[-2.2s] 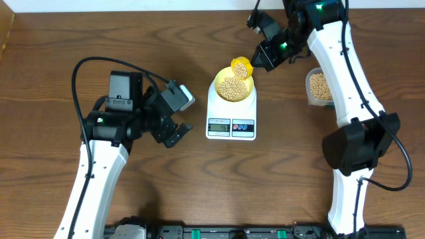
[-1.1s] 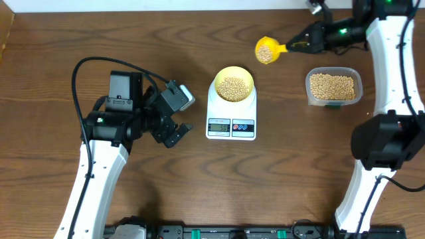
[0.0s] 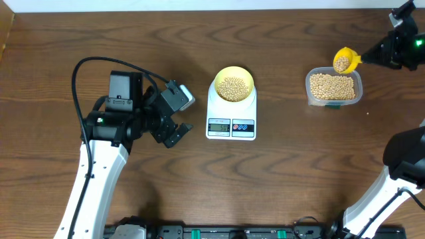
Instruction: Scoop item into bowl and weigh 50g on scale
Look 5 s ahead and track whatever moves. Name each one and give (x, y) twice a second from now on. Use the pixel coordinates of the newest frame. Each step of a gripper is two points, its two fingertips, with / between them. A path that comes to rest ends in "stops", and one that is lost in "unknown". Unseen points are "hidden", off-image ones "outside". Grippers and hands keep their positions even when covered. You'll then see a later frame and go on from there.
yellow measuring scoop: (354, 60) (360, 61) (355, 63) (352, 68) (352, 72) (352, 73) (351, 75) (359, 72) (354, 79) (356, 86) (357, 91)
robot's right gripper: (364, 57)/(364, 57) (368, 58)/(368, 58) (361, 61)/(361, 61) (353, 63)/(353, 63) (353, 71)/(353, 71) (353, 69)/(353, 69) (347, 72)/(347, 72) (364, 67)/(364, 67) (360, 70)/(360, 70) (358, 83)/(367, 90) (367, 96)/(385, 108)

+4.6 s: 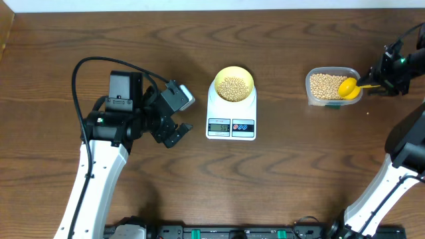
robot's right gripper: (359, 84)/(369, 92) (368, 97)/(389, 110) (387, 76)/(419, 90) (396, 56)/(423, 71) (397, 36)/outside (367, 26)/(401, 48) (369, 26)/(405, 48) (367, 34)/(412, 37) (381, 21)/outside (357, 75)/(408, 66) (330, 119)/(374, 114)

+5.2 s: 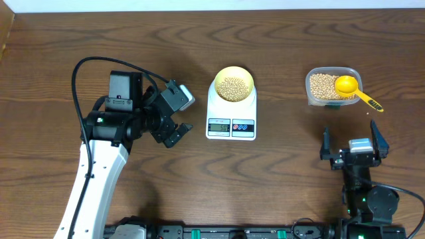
robot's left gripper: (171, 100)/(190, 127) (171, 100)/(190, 127) (171, 100)/(190, 127) (171, 100)/(190, 127) (171, 100)/(190, 127) (171, 100)/(190, 127) (171, 100)/(190, 127) (171, 100)/(190, 127) (170, 104)/(189, 131) (166, 108)/(188, 136) (164, 124)/(187, 148)
robot's right gripper: (326, 127)/(369, 122) (321, 135)/(361, 130) stops

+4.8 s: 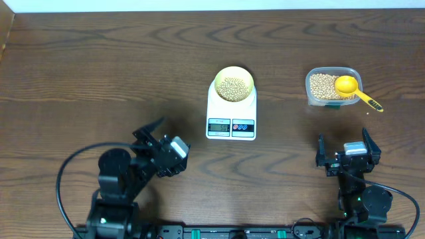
robot's left gripper: (165, 118)/(188, 144) (155, 123)/(183, 145) (141, 123)/(175, 137) (130, 125)/(166, 133) (128, 132)/(162, 137) stops

